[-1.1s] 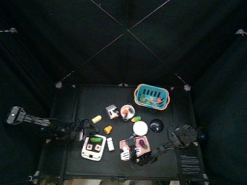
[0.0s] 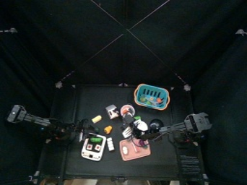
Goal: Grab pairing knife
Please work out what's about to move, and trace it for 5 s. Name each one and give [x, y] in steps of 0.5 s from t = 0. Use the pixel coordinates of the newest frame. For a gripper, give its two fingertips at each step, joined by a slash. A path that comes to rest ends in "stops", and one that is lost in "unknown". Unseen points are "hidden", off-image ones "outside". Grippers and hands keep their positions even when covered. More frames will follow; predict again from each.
white slotted spatula: [131, 129] [135, 115] [129, 113] [127, 119] [125, 119] [124, 118] [124, 117] [123, 117] [123, 117] [123, 118] [124, 120]
robot's left gripper: [97, 130]/[96, 138] [98, 125]/[98, 134] [98, 117]/[99, 125] stops
robot's right gripper: [121, 125]/[128, 120] [122, 114]/[128, 110] [117, 115]/[123, 111] [116, 120]/[123, 115] [115, 117]/[122, 112] [116, 115]/[121, 112] [117, 114]/[120, 112] [117, 114]/[120, 112] [117, 113]/[119, 112] [117, 114]/[119, 113] [118, 116]/[120, 115]

